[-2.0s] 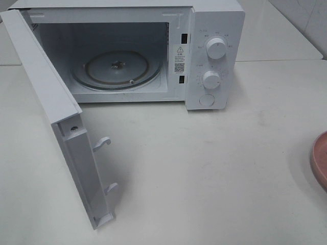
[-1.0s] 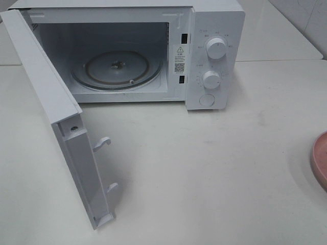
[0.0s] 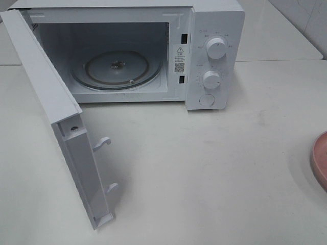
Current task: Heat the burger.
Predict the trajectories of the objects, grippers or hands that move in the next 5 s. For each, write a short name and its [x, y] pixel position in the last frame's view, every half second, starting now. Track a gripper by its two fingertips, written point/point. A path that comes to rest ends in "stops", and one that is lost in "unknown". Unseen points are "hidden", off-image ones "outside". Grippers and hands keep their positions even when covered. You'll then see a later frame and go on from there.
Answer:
white microwave door: [60, 117] [60, 117] [60, 117] [60, 117] [60, 117] [60, 117] [66, 112] [81, 100] [95, 87] [102, 76] [103, 67]
black robot gripper: outside outside outside outside outside outside outside outside [69, 93]/[63, 66] [92, 84]/[82, 60] [131, 67]/[114, 50]

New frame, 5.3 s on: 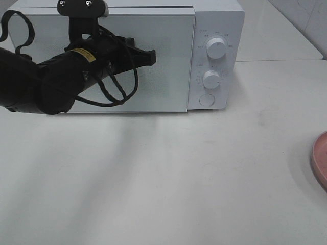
black robot gripper: [154, 57]/[133, 44] [168, 61]/[147, 53] [173, 79]/[153, 88] [122, 120]/[80, 114] outside outside outside outside outside outside outside

